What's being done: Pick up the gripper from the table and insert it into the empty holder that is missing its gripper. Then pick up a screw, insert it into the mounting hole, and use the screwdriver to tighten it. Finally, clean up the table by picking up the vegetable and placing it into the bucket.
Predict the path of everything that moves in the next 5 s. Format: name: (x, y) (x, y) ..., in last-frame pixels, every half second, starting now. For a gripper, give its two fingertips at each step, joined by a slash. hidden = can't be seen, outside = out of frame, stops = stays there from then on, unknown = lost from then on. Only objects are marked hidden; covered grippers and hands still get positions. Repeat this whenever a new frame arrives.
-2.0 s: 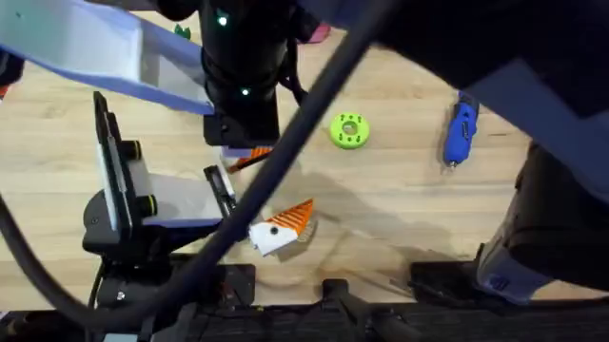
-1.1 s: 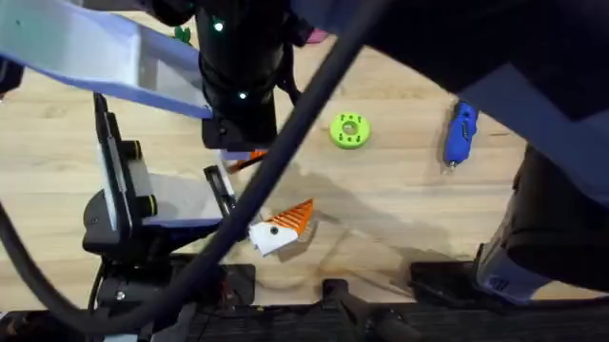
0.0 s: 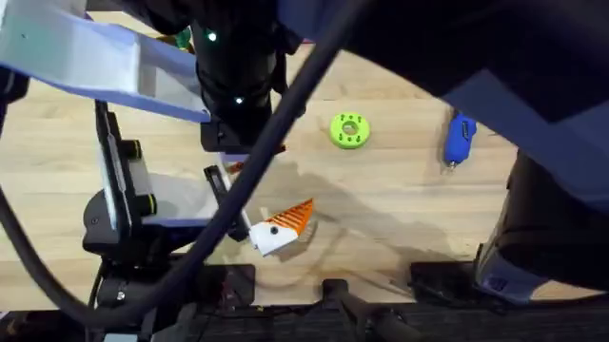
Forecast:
left gripper: (285, 147)/(312, 199) (285, 147)/(312, 199) (285, 147)/(312, 199) (285, 147)/(312, 199) (285, 147)/(312, 199) (285, 147)/(312, 199) (287, 151)/(310, 195) (292, 161)/(304, 183) (297, 169)/(299, 173) stops
right gripper: (238, 154)/(238, 147) (238, 156)/(238, 144) (241, 158)/(239, 120) (244, 160)/(240, 95) (300, 128)/(301, 47) (381, 109)/(412, 72) (425, 108)/(471, 100) (430, 113)/(484, 114) (438, 114)/(498, 124) (459, 100)/(515, 123) (454, 104)/(505, 125)

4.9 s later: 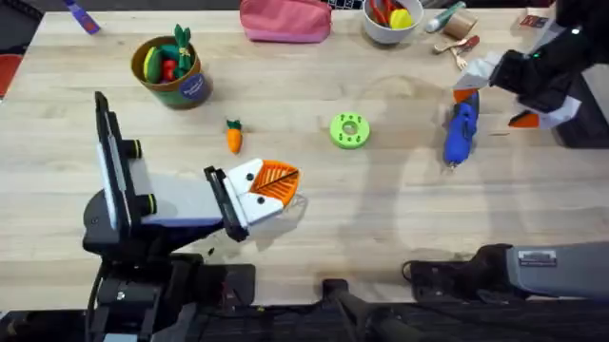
blue electric screwdriver: (462, 127) (462, 127) (462, 127) (459, 127) (468, 114) (481, 44) (453, 7) (364, 5) (277, 23) (236, 52) (211, 76)
right gripper: (457, 103)/(509, 124) (442, 110)/(488, 126) (439, 115)/(478, 128) (447, 118)/(473, 128) (458, 106)/(481, 117) outside outside outside outside (214, 16)/(210, 35) (198, 52)/(191, 88)

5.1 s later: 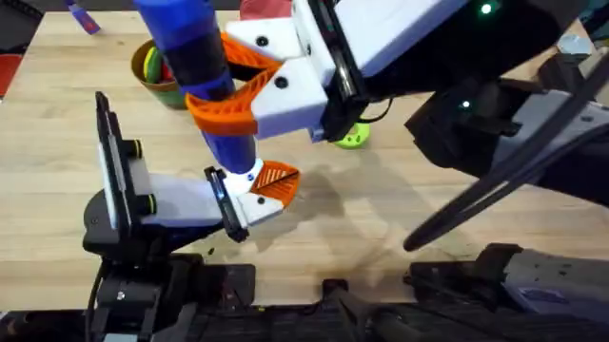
blue electric screwdriver: (207, 81) (205, 86) (203, 88) (203, 92) (204, 92) (204, 85) (204, 88) (204, 94) (202, 93) (200, 91) (198, 89)
right gripper: (195, 59)/(187, 99) (197, 71)/(192, 112) (197, 76)/(193, 116) (196, 80)/(192, 118) (197, 79)/(193, 118) (195, 72)/(190, 114) (196, 76)/(191, 116) (197, 82)/(193, 120) (195, 82)/(192, 120) (193, 79)/(189, 118) (191, 77)/(187, 117)

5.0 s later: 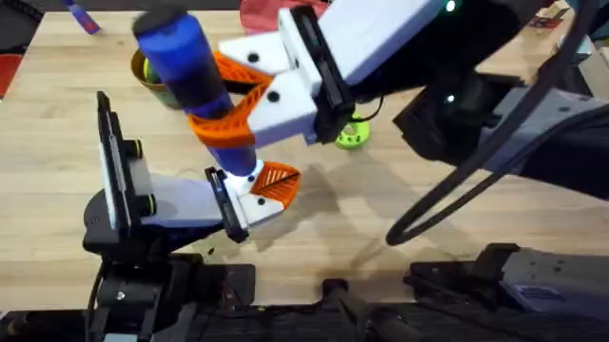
blue electric screwdriver: (198, 89) (288, 84) (379, 79) (447, 88) (439, 119) (434, 121) stops
left gripper: (298, 171)/(300, 175) (298, 171)/(300, 175) (298, 171)/(300, 175) (298, 171)/(300, 175) (298, 171)/(300, 175) (298, 171)/(300, 175) (250, 139)/(276, 146) (202, 107)/(252, 118) (184, 103)/(244, 111) (186, 117)/(245, 120) (210, 143)/(258, 143)
right gripper: (191, 77)/(187, 117) (271, 81)/(279, 87) (351, 84)/(371, 57) (414, 100)/(430, 76) (417, 123)/(427, 105) (403, 147)/(430, 98) (407, 118)/(437, 87) (410, 88)/(444, 76) (410, 78)/(447, 73) stops

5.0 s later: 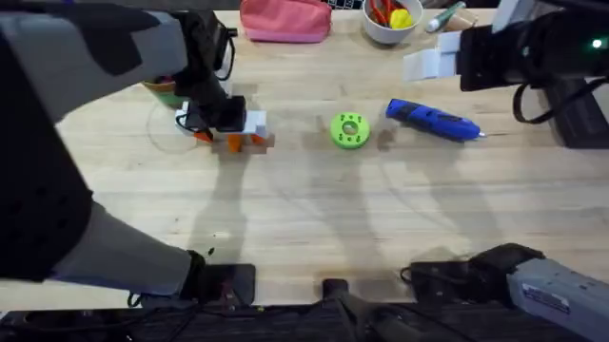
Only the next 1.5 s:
orange toy carrot: (234, 137) (232, 137) (189, 85) (146, 34)
left gripper: (210, 143)/(258, 143) (227, 143)/(238, 143) (184, 91)/(195, 91) (141, 39)/(152, 39)

